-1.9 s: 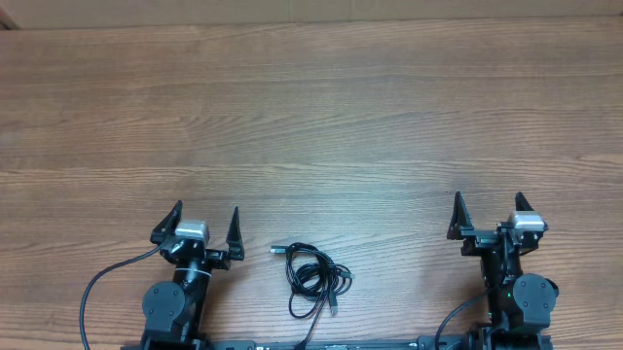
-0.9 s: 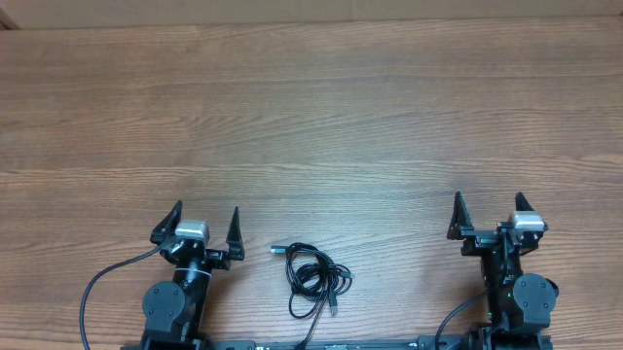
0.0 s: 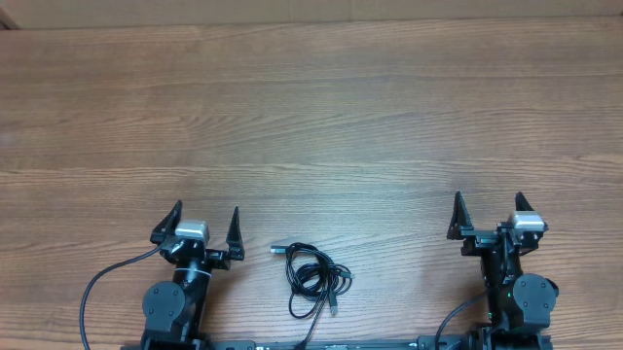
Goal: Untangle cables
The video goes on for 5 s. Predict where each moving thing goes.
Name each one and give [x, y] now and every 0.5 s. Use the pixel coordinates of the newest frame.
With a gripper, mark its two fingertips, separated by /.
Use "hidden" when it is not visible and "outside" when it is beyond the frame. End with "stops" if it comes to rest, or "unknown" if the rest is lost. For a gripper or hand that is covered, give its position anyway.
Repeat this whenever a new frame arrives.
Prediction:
robot's left gripper: [183, 202]/[235, 208] [183, 202]/[235, 208] [181, 209]/[233, 214] [177, 219]/[230, 224] [184, 192]/[237, 201] [241, 207]/[282, 228] [250, 227]/[293, 239] [254, 242]/[301, 246] [252, 254]/[298, 254] [259, 254]/[305, 257] [260, 253]/[306, 256]

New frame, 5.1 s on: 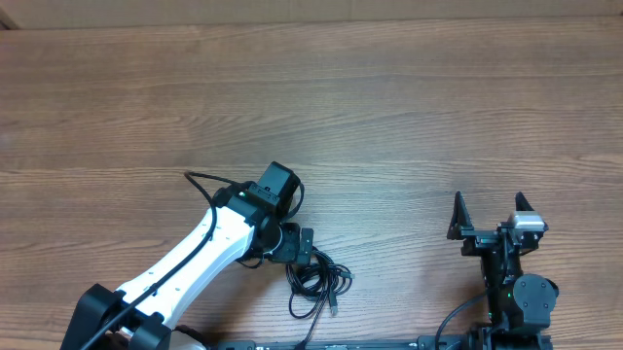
tangled black cables: [314, 280] [314, 280] [314, 280] [314, 280] [316, 279] [323, 249] [322, 234] [333, 231] [336, 229] [384, 222] [386, 220]
robot's left gripper: [260, 253]/[306, 256] [259, 255]/[305, 258] [276, 272]/[319, 277] [287, 274]/[318, 276] [299, 269]/[312, 269] [327, 240]/[327, 240] [315, 220]/[315, 220] [331, 223]/[331, 223] [333, 220]/[333, 220] [379, 221]/[379, 221] [394, 227]/[394, 227]
robot's right gripper: [461, 193]/[515, 194] [461, 193]/[515, 194] [461, 193]/[515, 194] [461, 193]/[515, 194] [461, 193]/[515, 194] [461, 193]/[515, 194] [465, 192]/[520, 195] [421, 211]/[458, 196] [423, 219]/[462, 208] [417, 228]/[445, 213] [419, 234]/[424, 228]

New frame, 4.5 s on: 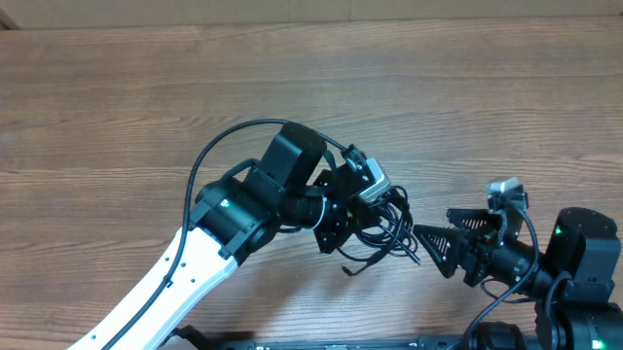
tangled black cables: [384, 222] [386, 220] [388, 218] [391, 224] [394, 235] [397, 246] [387, 236] [356, 197] [371, 197] [386, 197] [408, 209]
robot's left gripper: [379, 221]/[379, 221] [394, 227]/[394, 227] [385, 205]/[385, 205] [363, 188]/[364, 188] [388, 233]/[388, 233] [398, 247]/[398, 247] [391, 201]/[391, 201] [369, 182]/[369, 183] [383, 209]/[383, 209] [402, 181]/[402, 182] [432, 189]/[432, 189]
robot's right gripper: [417, 228]/[445, 213] [419, 234]/[424, 228] [419, 239]/[419, 239] [407, 255]/[425, 228] [403, 259]/[432, 218] [414, 243]/[423, 232] [418, 241]/[418, 241] [403, 261]/[433, 220] [404, 257]/[434, 216] [399, 277]/[420, 225] [399, 279]/[419, 226]

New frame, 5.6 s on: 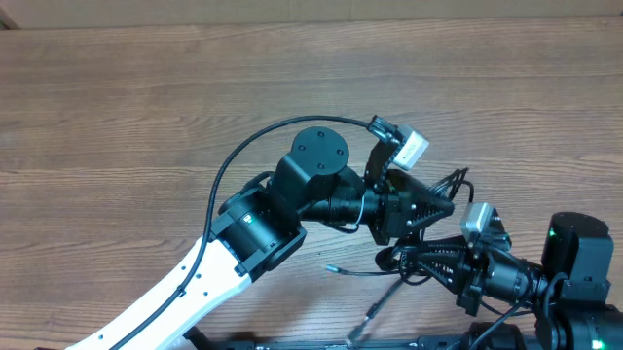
tangled black cables: [411, 251] [411, 243] [412, 240] [407, 235] [408, 219] [416, 201] [415, 198] [403, 199] [390, 200] [394, 212] [398, 218]
robot's left gripper: [450, 206]/[452, 209] [384, 191]/[408, 210] [390, 208]/[401, 229] [403, 229]/[406, 236] [389, 203]/[389, 203] [424, 195]/[425, 195] [416, 185]/[416, 185] [335, 160]/[336, 160] [368, 173]/[368, 173] [393, 210]/[393, 211] [399, 221]/[399, 221]
robot's right gripper: [411, 250]/[412, 248] [420, 239]/[420, 239] [425, 233]/[425, 233] [418, 233]/[419, 232] [402, 257]/[430, 216] [405, 254]/[422, 225] [413, 241]/[413, 241] [413, 242]/[413, 241] [405, 250]/[437, 214] [425, 218]/[467, 208] [419, 223]/[460, 207]

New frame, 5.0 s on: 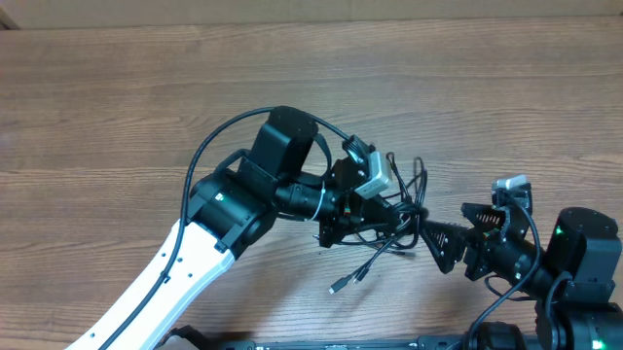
tangled black cables: [398, 218] [409, 224] [402, 221] [395, 218] [390, 220] [385, 229] [404, 250] [410, 251] [412, 246] stops
robot's left gripper: [399, 221]/[399, 221] [410, 240]/[410, 240] [400, 253]/[400, 254] [378, 224]/[378, 224] [366, 211]/[366, 211] [366, 214]/[366, 214] [388, 257]/[388, 258] [396, 269]/[396, 269] [411, 232]/[395, 294] [376, 197]/[396, 237] [389, 206]/[403, 221]
robot's right gripper: [419, 223]/[460, 207] [430, 216]/[473, 213] [442, 218]/[487, 229] [443, 215]/[486, 227] [469, 210]/[516, 233] [416, 237]/[457, 217] [402, 274]/[428, 227] [411, 257]/[412, 255] [413, 250]/[413, 250] [431, 214]/[431, 214] [427, 214]/[427, 214]

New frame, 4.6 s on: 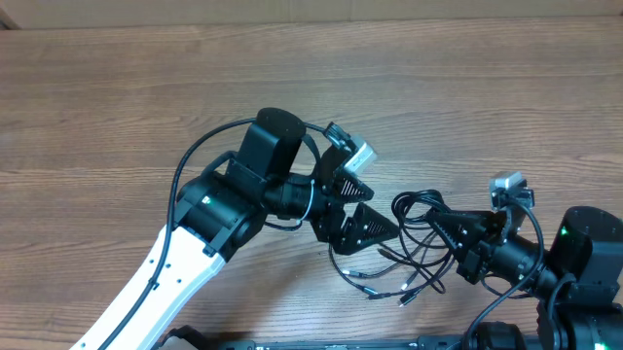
tangled black cables: [415, 240] [412, 241] [411, 243] [410, 244] [405, 269] [402, 290] [404, 287] [399, 268] [393, 245] [396, 248] [399, 261]
robot's left gripper: [373, 197]/[398, 231] [390, 207]/[401, 219] [400, 212]/[410, 224] [404, 217]/[405, 217] [384, 247]/[384, 247] [390, 276]/[390, 276] [388, 256]/[388, 289] [389, 255]/[389, 255] [369, 211]/[369, 211] [371, 243]/[371, 243] [395, 250]/[395, 251]
robot's right gripper: [431, 214]/[431, 214] [427, 214]/[427, 214] [425, 215]/[425, 215] [424, 218]/[425, 217] [412, 246]/[430, 227] [408, 261]/[409, 257] [408, 258]/[409, 257] [411, 251]/[411, 250] [405, 267]/[411, 245] [402, 275]/[427, 226] [413, 255]/[417, 248]

